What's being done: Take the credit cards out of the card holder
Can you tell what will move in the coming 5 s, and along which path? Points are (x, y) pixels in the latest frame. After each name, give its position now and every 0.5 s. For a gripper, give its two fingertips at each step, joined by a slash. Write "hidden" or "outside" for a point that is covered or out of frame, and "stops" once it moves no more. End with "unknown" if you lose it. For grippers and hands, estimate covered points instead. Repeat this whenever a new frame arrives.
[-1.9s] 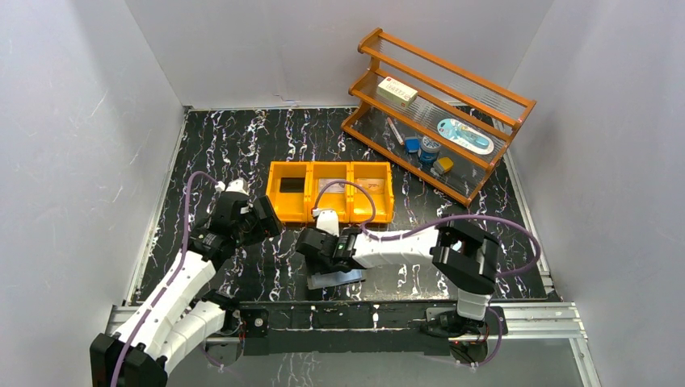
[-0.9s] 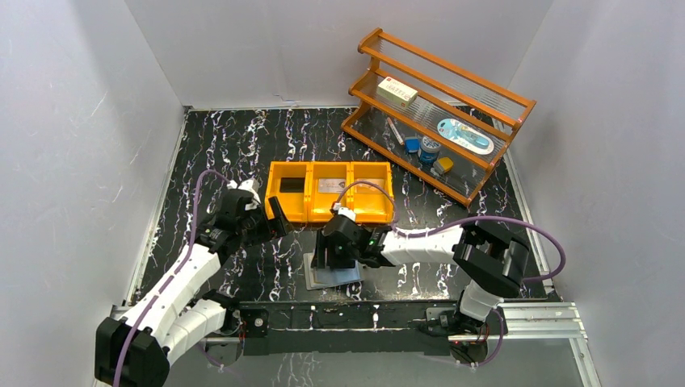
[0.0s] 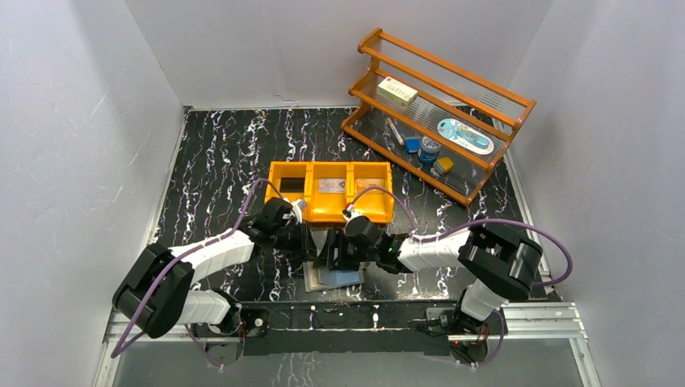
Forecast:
robot's left gripper: (320, 258)/(322, 258) (329, 255)/(332, 255) (326, 256)/(330, 255) (319, 254)/(328, 252) (323, 256)/(334, 253) (323, 264)/(333, 261) (330, 265)/(337, 262) (331, 266)/(334, 265) (331, 266)/(332, 266) (327, 263)/(328, 263) (326, 263)/(328, 262)
robot's right gripper: (314, 264)/(330, 266) (318, 263)/(337, 266) (347, 251)/(361, 253) (340, 261)/(351, 262) (343, 268)/(351, 269) (343, 268)/(351, 269) (342, 268)/(350, 269) (340, 267)/(348, 268) (341, 266)/(349, 268) (349, 264)/(357, 265) (329, 260)/(338, 261)

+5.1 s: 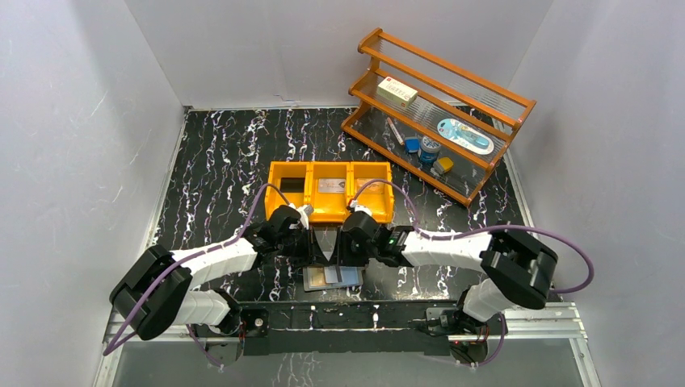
silver card with black stripe: (333, 267) (331, 267) (329, 267) (323, 262) (315, 256) (308, 251) (309, 249) (317, 232) (324, 233) (330, 234) (339, 232)
robot's left gripper: (326, 263)/(328, 262) (324, 262)/(325, 262) (327, 265)/(330, 265) (319, 258)/(320, 257) (311, 251)/(312, 251) (307, 249)/(308, 249) (308, 244)/(309, 244) (318, 231)/(319, 231) (329, 230)/(329, 230) (327, 234)/(329, 234) (300, 217)/(320, 218)
robot's right gripper: (330, 262)/(339, 262) (339, 264)/(348, 266) (339, 264)/(347, 266) (342, 263)/(352, 265) (322, 258)/(331, 258) (330, 262)/(339, 263) (332, 240)/(350, 242) (350, 228)/(364, 232) (335, 231)/(339, 231) (337, 233)/(337, 233) (346, 232)/(346, 232)

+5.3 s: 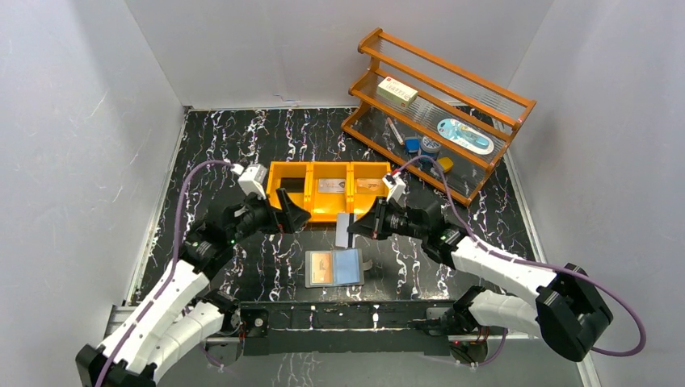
silver card with black stripe: (345, 230) hidden hidden hidden hidden hidden hidden hidden (337, 185) stops
robot's left gripper: (286, 212)/(310, 213) (255, 222)/(287, 222) (251, 220)/(283, 220) (251, 219)/(283, 220) (250, 219)/(283, 220) (250, 219)/(282, 220) (250, 220)/(283, 220) (251, 220)/(283, 221) (269, 227)/(296, 227) (300, 247)/(315, 245) (309, 257)/(318, 256)
robot's right gripper: (348, 227)/(348, 227) (340, 189)/(340, 189) (332, 180)/(332, 180) (336, 187)/(336, 187) (335, 182)/(335, 182) (332, 185)/(334, 180) (336, 187)/(339, 178) (329, 182)/(341, 168) (332, 239)/(344, 239) (326, 259)/(335, 262) (325, 262)/(331, 264)

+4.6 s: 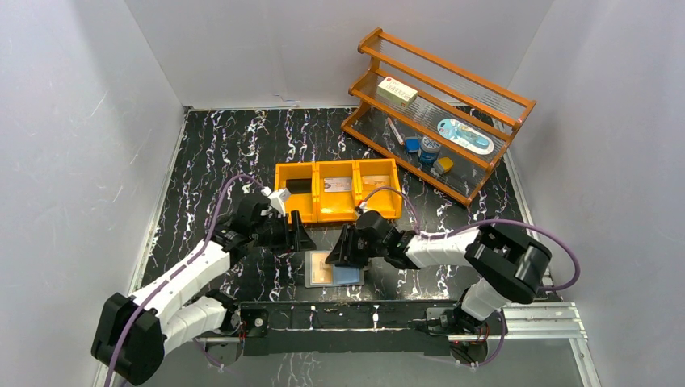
robot's left gripper: (301, 248)/(315, 246) (310, 259)/(319, 258) (308, 263)/(316, 262) (308, 264)/(317, 264) (309, 265)/(316, 264) (309, 266)/(316, 265) (309, 264)/(318, 264) (318, 266)/(328, 266) stops
robot's right gripper: (326, 260)/(335, 263) (325, 262)/(330, 264) (325, 262)/(329, 264) (324, 263)/(327, 265) (325, 264)/(327, 265) (331, 262)/(331, 262) (339, 264)/(339, 264) (339, 264)/(339, 264) (334, 263)/(339, 266) (333, 266)/(334, 266) (342, 261)/(342, 261)

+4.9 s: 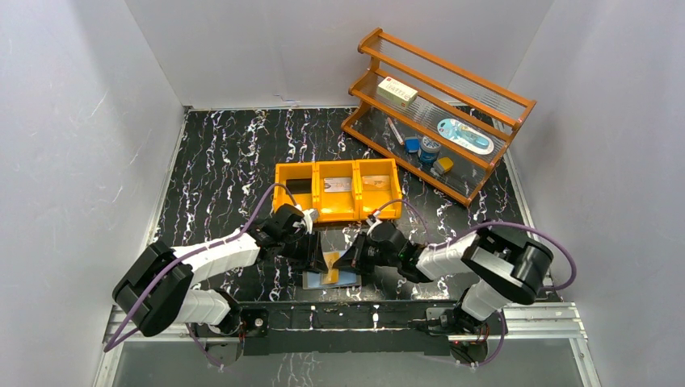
orange credit card: (331, 267) (338, 265) (338, 265) (342, 256) (362, 219) (384, 188) hidden hidden hidden hidden hidden
robot's left gripper: (318, 270)/(327, 270) (315, 269)/(326, 269) (306, 261)/(323, 261) (289, 244)/(312, 245) (264, 229)/(296, 230) (251, 219)/(285, 218) stops
robot's right gripper: (334, 264)/(334, 264) (343, 261)/(343, 261) (344, 261)/(344, 261) (346, 252)/(346, 252) (368, 216)/(368, 216) (393, 183)/(393, 183) (385, 173)/(385, 173) (381, 180)/(381, 180) (376, 174)/(376, 174) (373, 176)/(373, 176) (374, 181)/(375, 176)

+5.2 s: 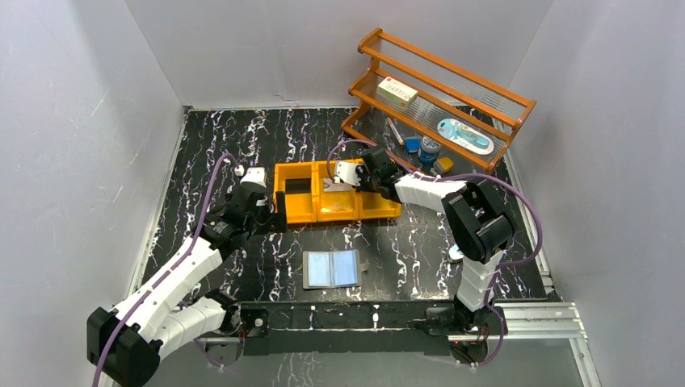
robot's right gripper: (374, 182)/(375, 176) (374, 187)/(376, 177) (358, 172)/(368, 162) (356, 189)/(370, 186) (369, 182)/(385, 177) (366, 184)/(375, 168) (374, 190)/(380, 172) (370, 193)/(376, 175) (369, 196)/(373, 184) (367, 202)/(370, 194) (368, 192)/(375, 174)

